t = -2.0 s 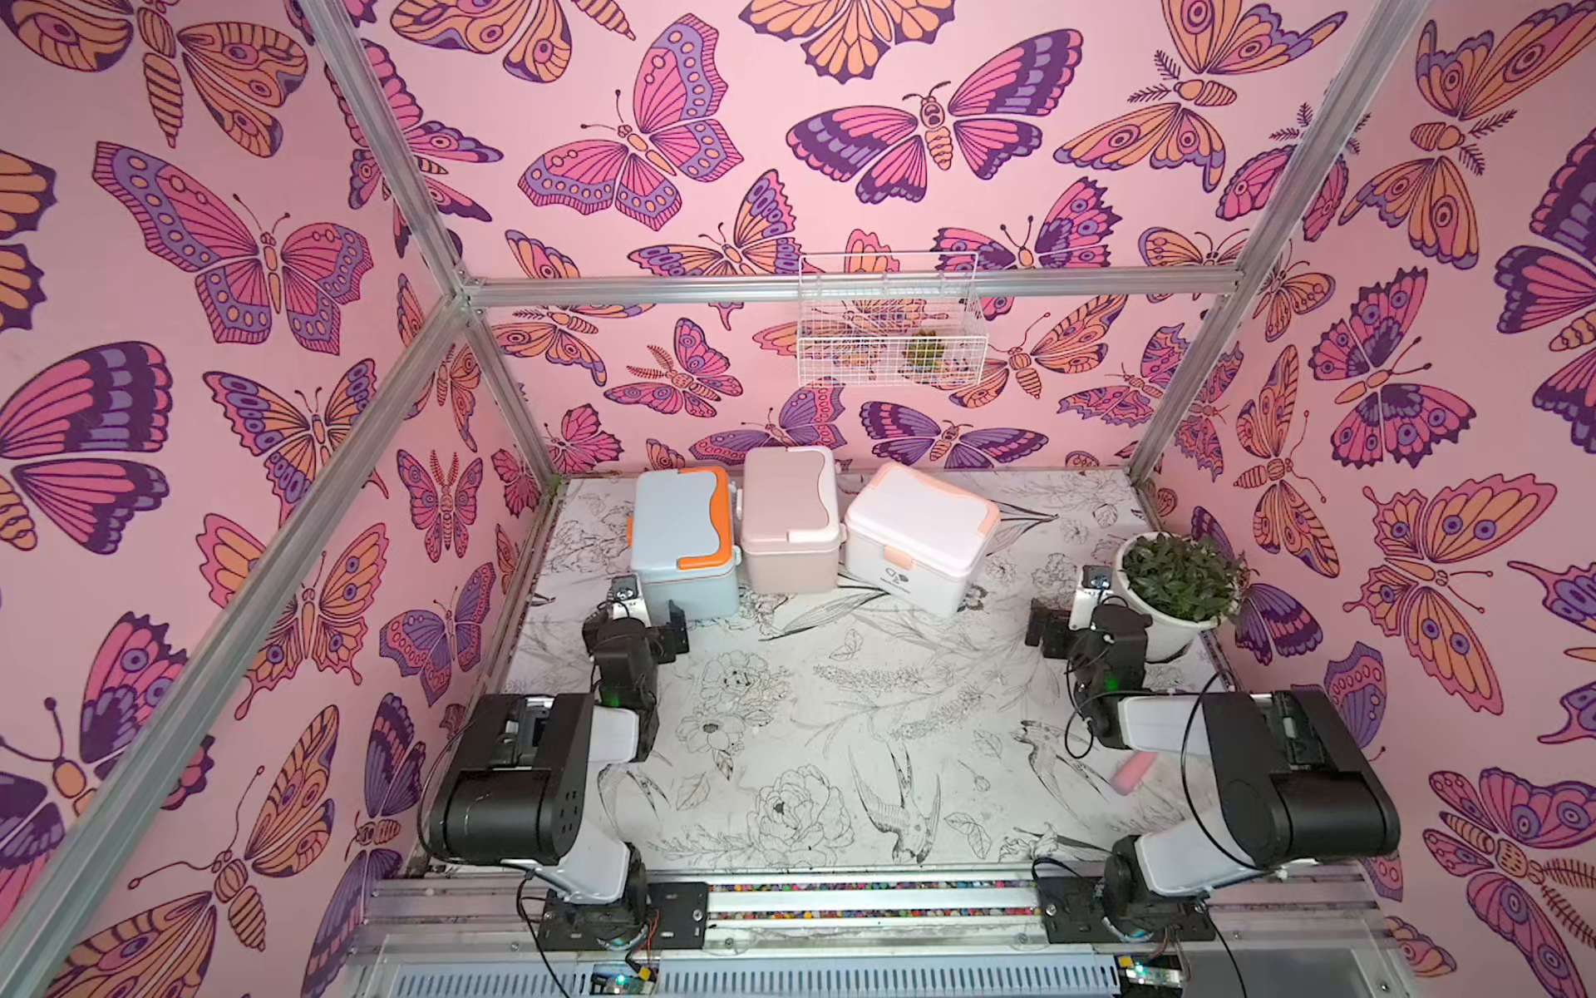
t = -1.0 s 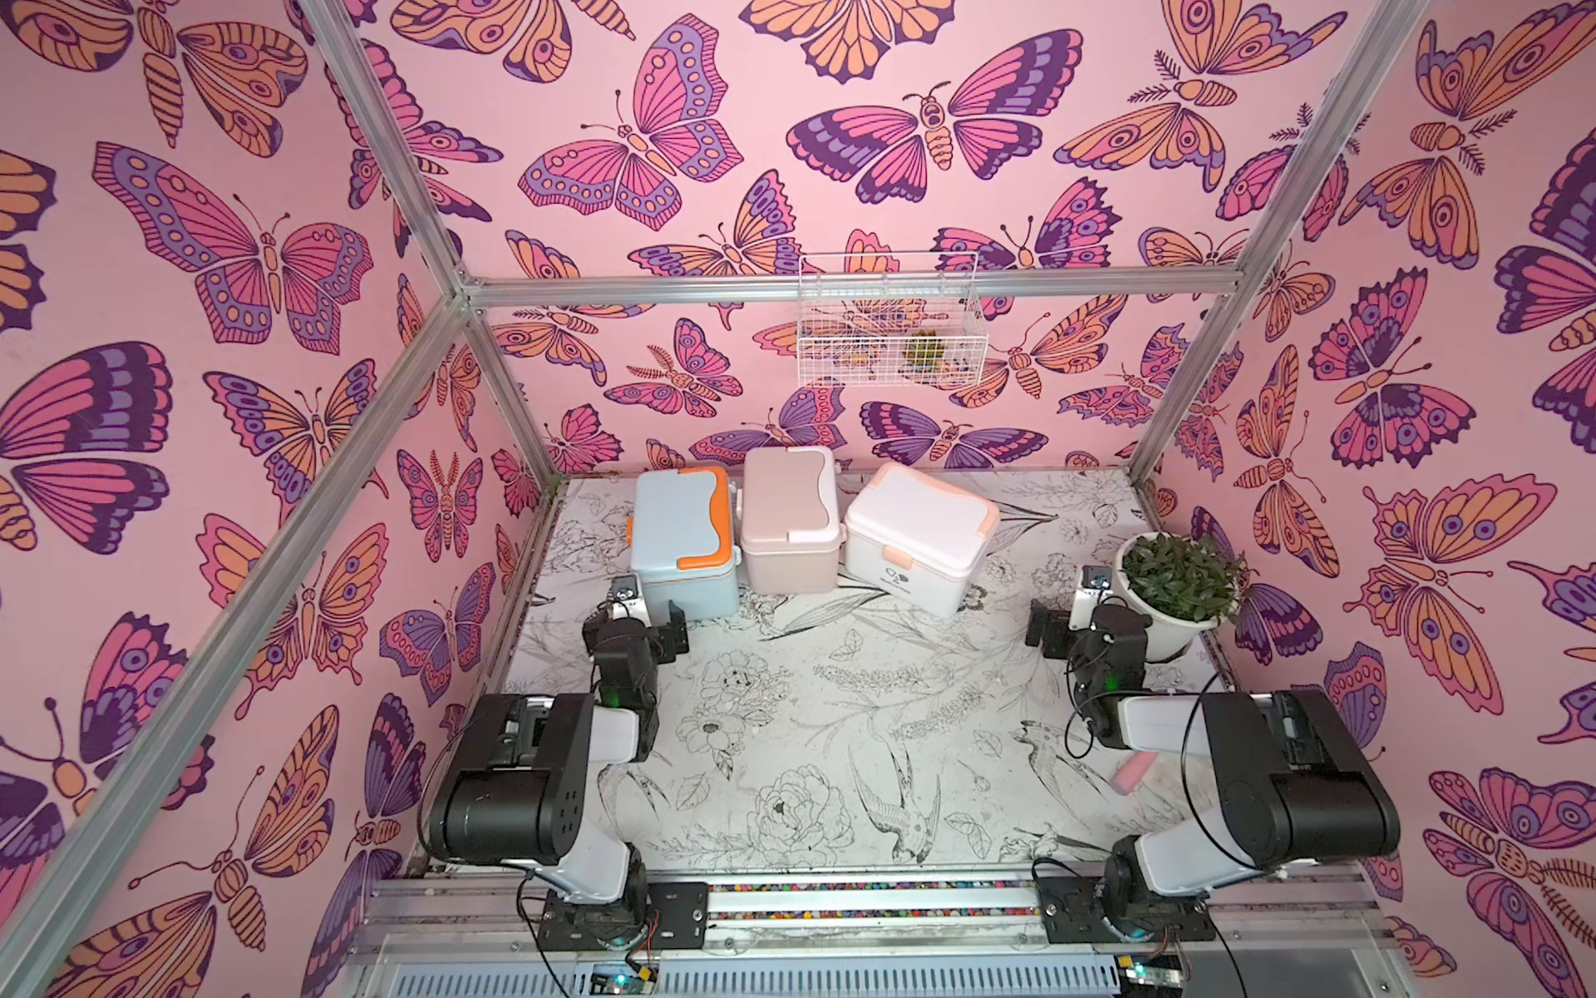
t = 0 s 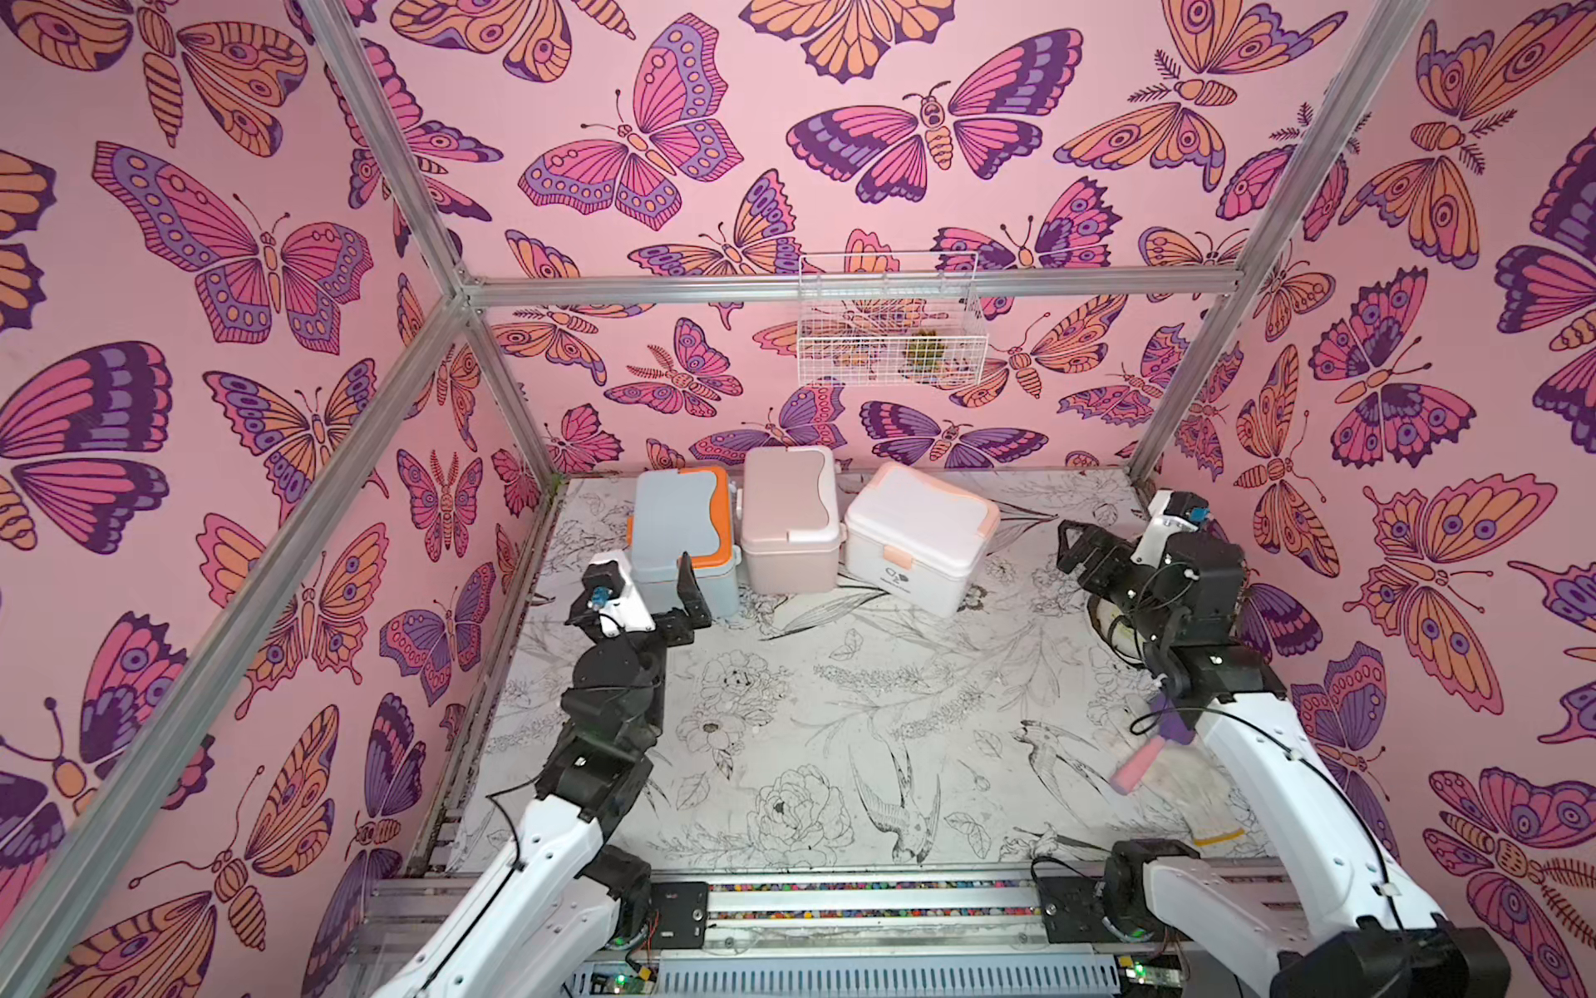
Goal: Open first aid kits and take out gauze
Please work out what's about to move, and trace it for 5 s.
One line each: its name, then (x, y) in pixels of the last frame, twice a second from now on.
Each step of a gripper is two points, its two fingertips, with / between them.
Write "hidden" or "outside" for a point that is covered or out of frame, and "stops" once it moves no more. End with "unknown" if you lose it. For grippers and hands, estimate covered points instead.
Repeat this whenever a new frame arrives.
white first aid kit with peach trim: (918, 536) (918, 536) (916, 540) (908, 560) (913, 578) (925, 603) (936, 649) stops
robot's left gripper: (610, 568)/(685, 556) (669, 609)/(726, 592) (802, 614)/(854, 602) (829, 593)/(879, 579) (862, 597)/(904, 582) (883, 647)/(922, 637) (872, 687)/(919, 686) (818, 663)/(860, 650) (873, 650)/(887, 633) stops
robot's right gripper: (1069, 526)/(1122, 554) (1017, 480)/(1056, 509) (950, 475)/(987, 491) (921, 559)/(962, 567) (917, 540)/(963, 552) (924, 600)/(976, 609) (958, 655)/(1019, 663) (967, 625)/(1017, 628) (907, 639)/(940, 628) stops

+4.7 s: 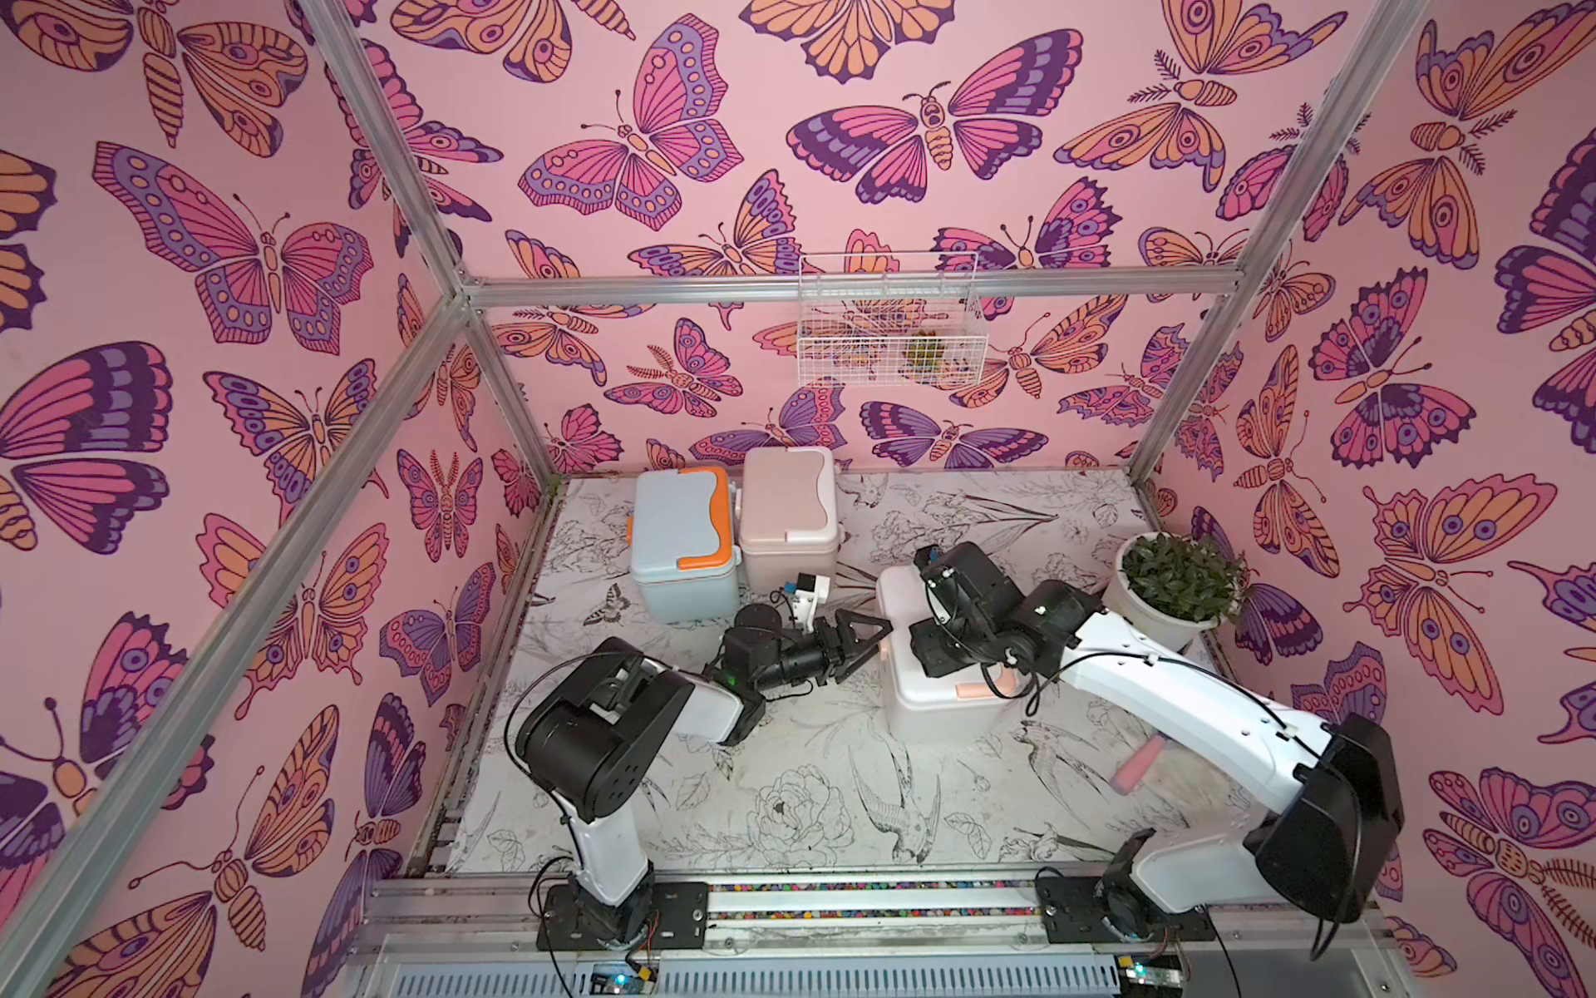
robot's left gripper: (880, 647)/(893, 627) (883, 645)/(897, 624) (887, 643)/(899, 623) (881, 652)/(890, 631) (874, 650)/(881, 630) (889, 641)/(895, 621) (885, 645)/(892, 622) (864, 629)/(865, 611) (862, 651)/(879, 632) (855, 646)/(908, 646) (820, 667)/(875, 671)
robot's right gripper: (911, 647)/(944, 637) (907, 644)/(940, 634) (902, 640)/(935, 631) (900, 634)/(932, 626) (897, 630)/(930, 622) (893, 626)/(918, 620) (888, 620)/(913, 615) (885, 618)/(912, 612) (926, 660)/(967, 653) (944, 657)/(987, 650) (942, 657)/(985, 649)

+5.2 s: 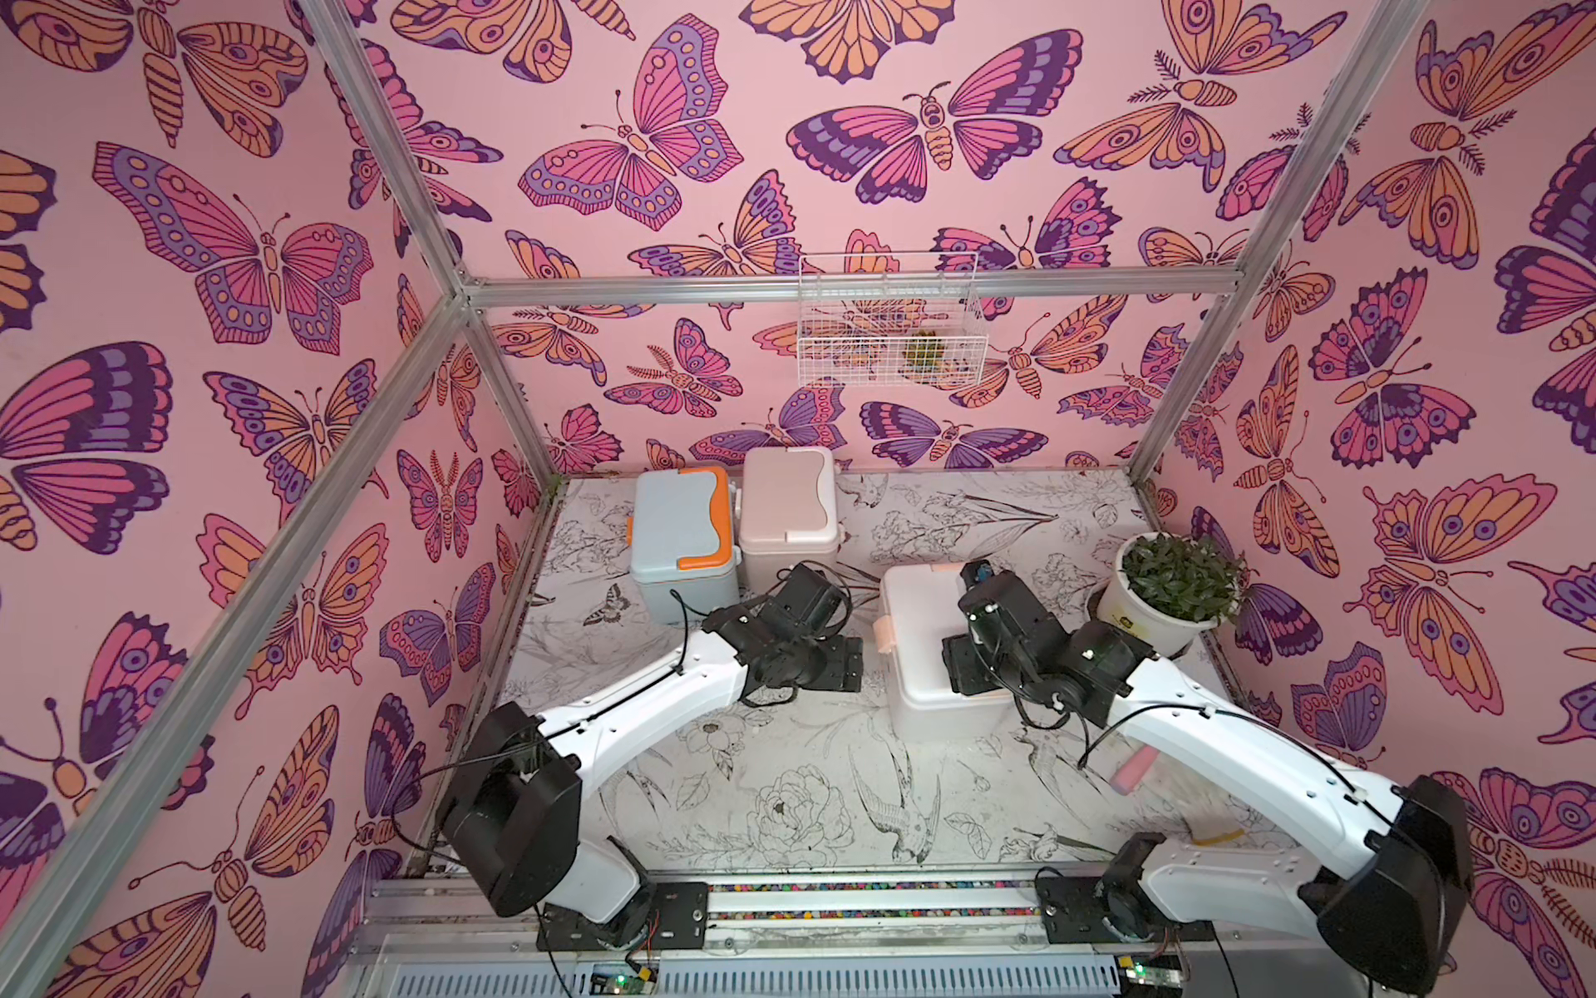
robot's left gripper: (807, 668)/(862, 670) (835, 626)/(899, 630) (802, 652)/(861, 652) (810, 648)/(869, 640) (869, 635)/(913, 617) (893, 629)/(932, 612) (884, 632)/(926, 615) (888, 633)/(931, 617) (888, 632)/(925, 607) (887, 627)/(918, 597) (900, 622)/(928, 591)
robot's right gripper: (943, 657)/(985, 649) (935, 650)/(977, 642) (932, 649)/(974, 640) (938, 659)/(981, 650) (980, 659)/(1029, 656) (969, 656)/(1015, 655) (963, 655)/(1009, 653) (961, 652)/(1006, 651) (956, 646)/(1000, 646) (949, 651)/(998, 651) (946, 655)/(1006, 655)

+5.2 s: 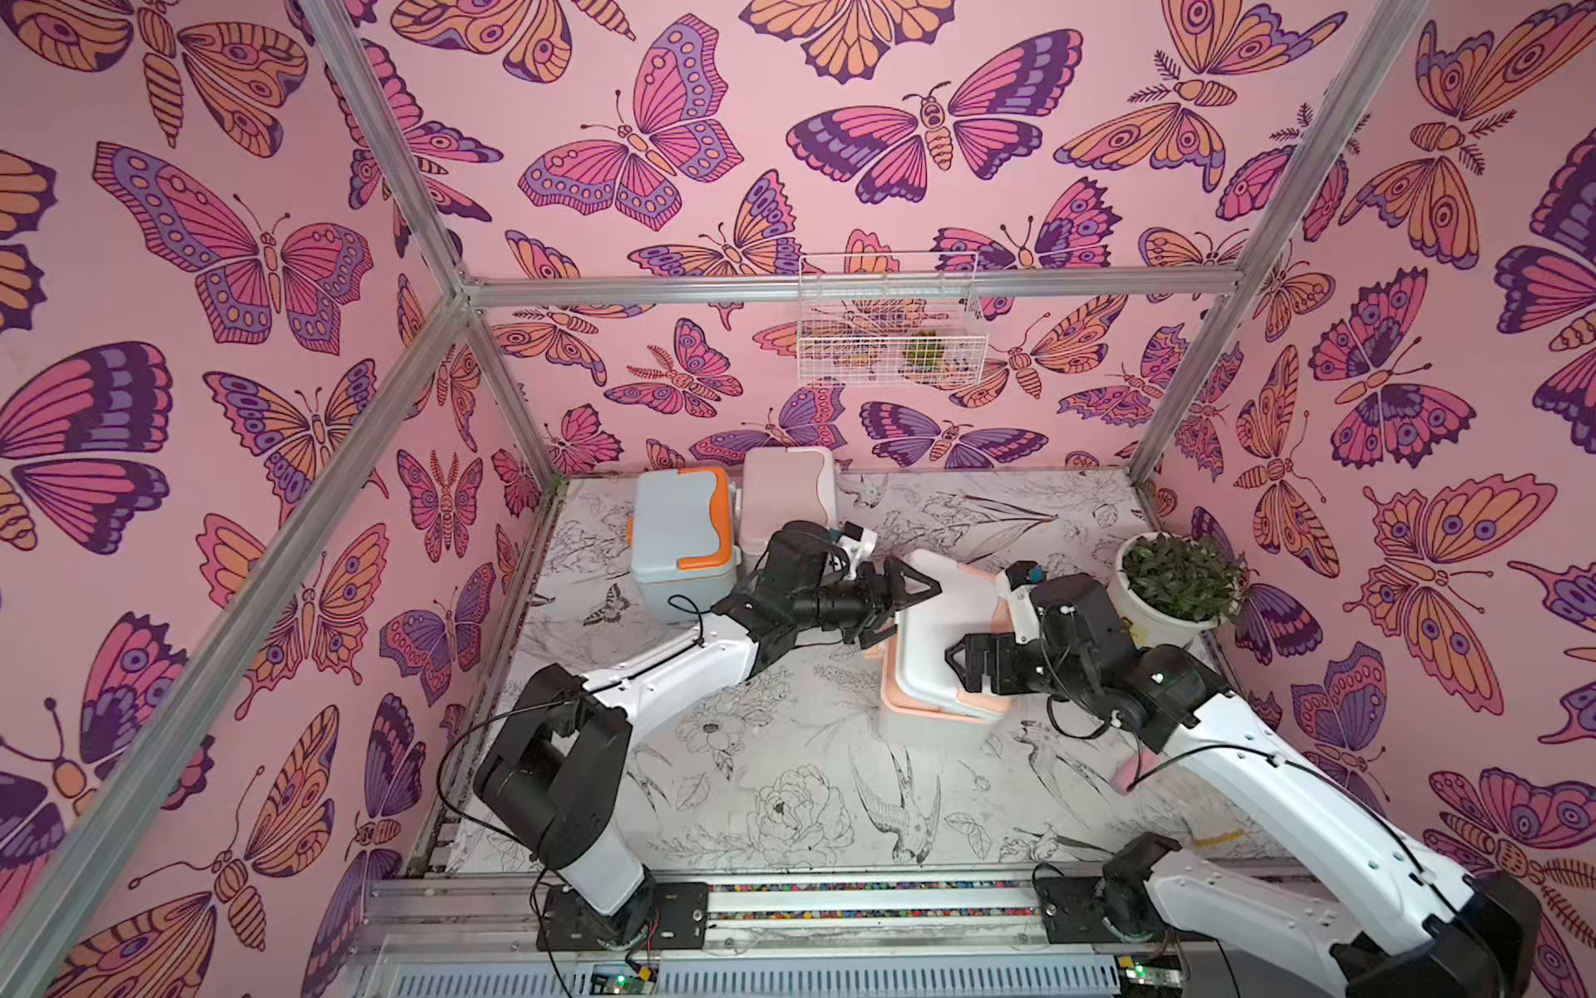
white gauze packet: hidden hidden (960, 629) hidden hidden hidden (906, 618) stops
white gauze packet: hidden (954, 692) (942, 689) (945, 688) (945, 687) (931, 683) (909, 678) stops
robot's left gripper: (915, 621)/(943, 591) (968, 600)/(1000, 574) (1028, 616)/(1072, 599) (1034, 631)/(1083, 618) (1026, 632)/(1077, 622) (1026, 633)/(1079, 625) (996, 636)/(1055, 633) (850, 605)/(911, 596) (854, 606)/(902, 599) (860, 599)/(903, 597) (873, 602)/(894, 602)
robot's right gripper: (946, 654)/(1005, 653) (976, 647)/(1034, 648) (994, 648)/(1049, 650) (1022, 666)/(1071, 674) (1066, 702)/(1098, 724) (1008, 647)/(1019, 670) (981, 621)/(998, 642) (1030, 620)/(1073, 651) (1050, 605)/(1088, 638) (1037, 599)/(1061, 634) (1032, 600)/(1053, 633)

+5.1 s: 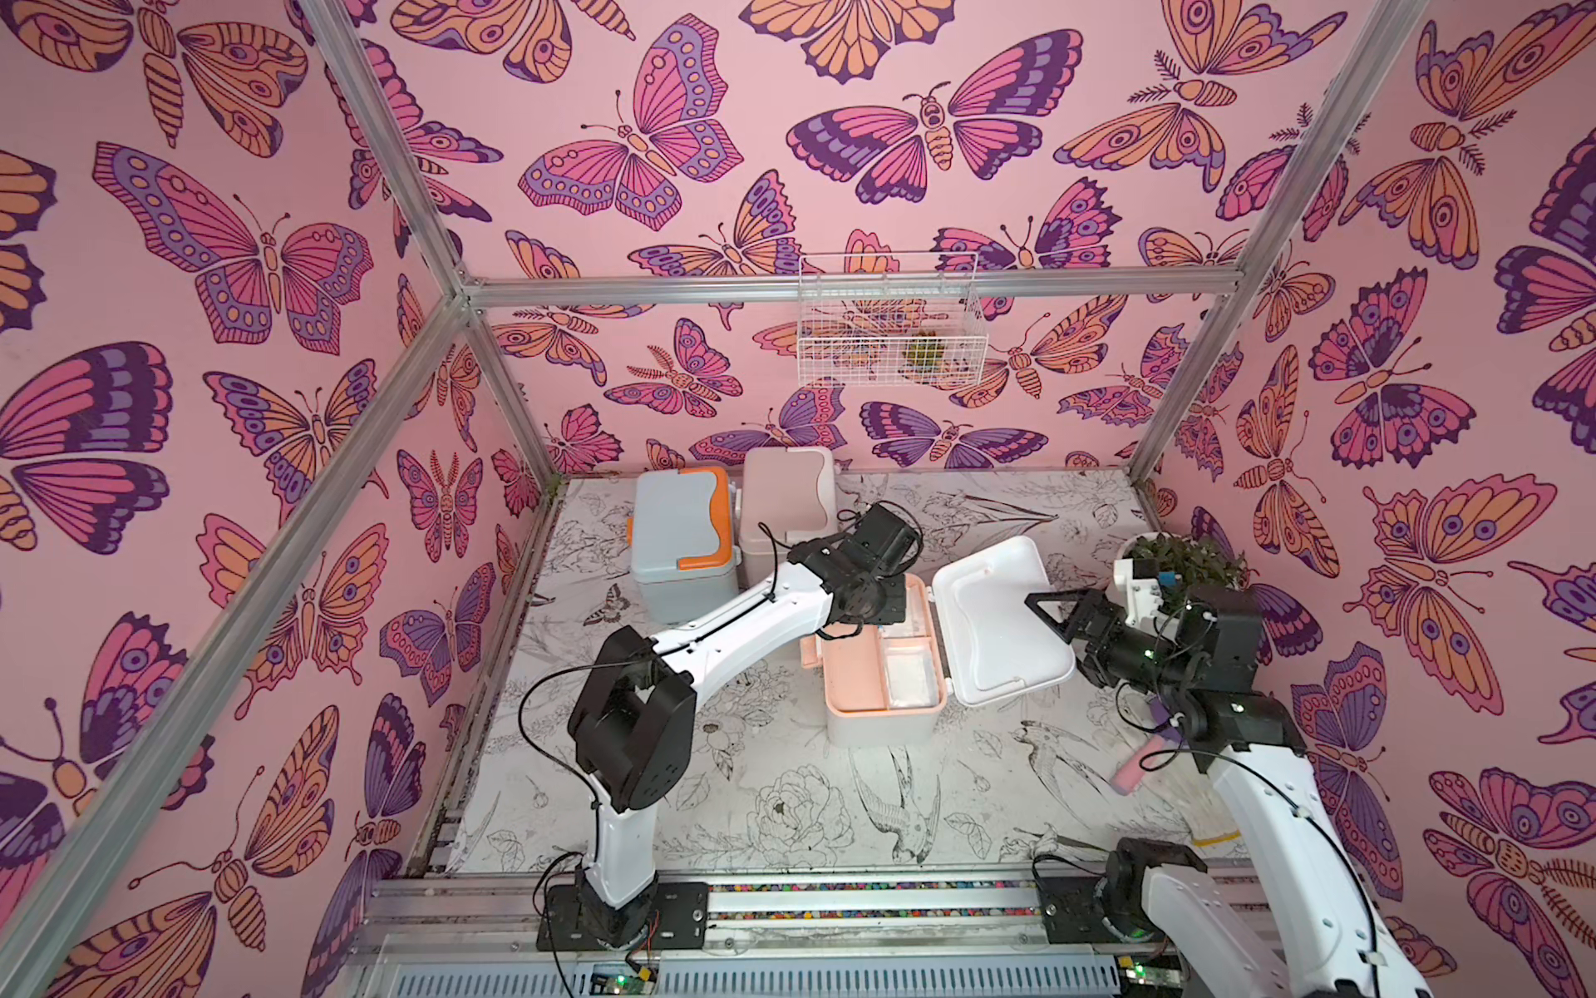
white gauze packet: (900, 614) (892, 612) (806, 611) hidden hidden (652, 673) stops
robot's left gripper: (874, 605)/(890, 605) (877, 600)/(879, 600) (807, 584)/(809, 584) (670, 631)/(672, 631) (643, 650)/(645, 650) (625, 659)/(627, 659) (608, 653)/(647, 647) (666, 638)/(734, 624) (808, 657)/(864, 665) (854, 661)/(884, 665) (859, 664)/(900, 671)
robot's right gripper: (1032, 599)/(1052, 633) (1031, 601)/(1051, 634) (1030, 601)/(1050, 634) (1022, 608)/(1042, 642) (1008, 618)/(1030, 652) stops

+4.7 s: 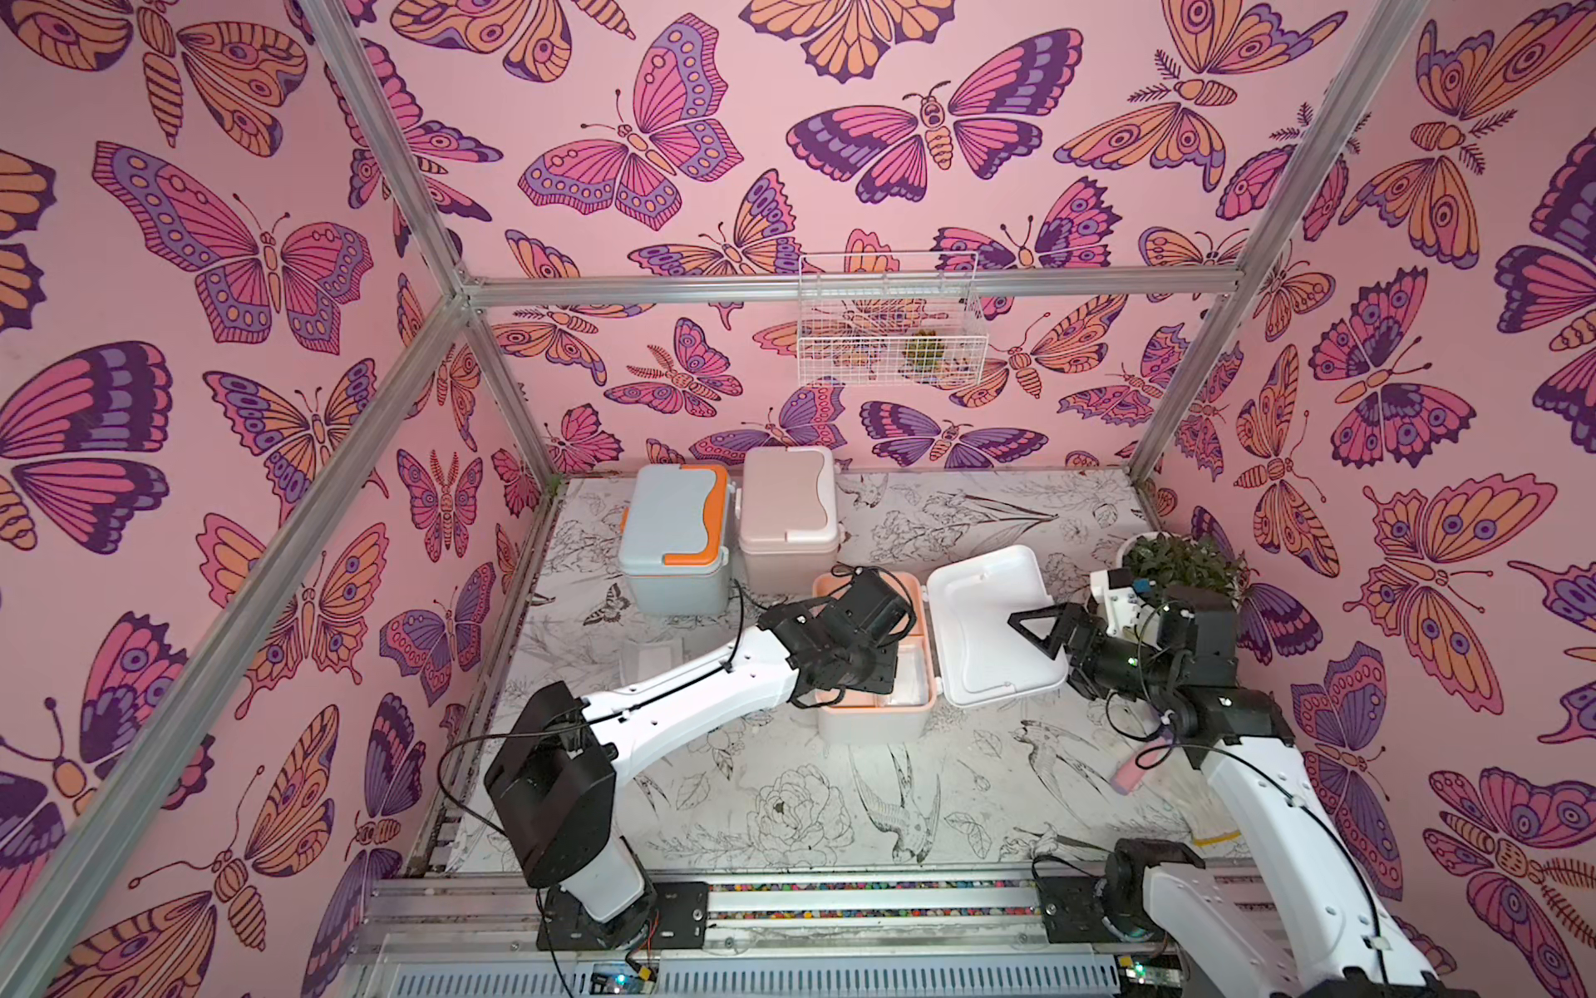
white gauze packet: (900, 676) (900, 676) (900, 676) (900, 676) (895, 672) (869, 662) (843, 653) (713, 681) (676, 731) (671, 729) (656, 744)
robot's left gripper: (859, 663)/(890, 668) (859, 665)/(903, 672) (879, 662)/(881, 662) (870, 663)/(881, 665) (869, 665)/(881, 667) (876, 667)/(878, 668) (833, 640)/(835, 640) (666, 678)/(668, 677) (649, 709)/(651, 709) (642, 713)/(644, 713) (626, 711)/(646, 711)

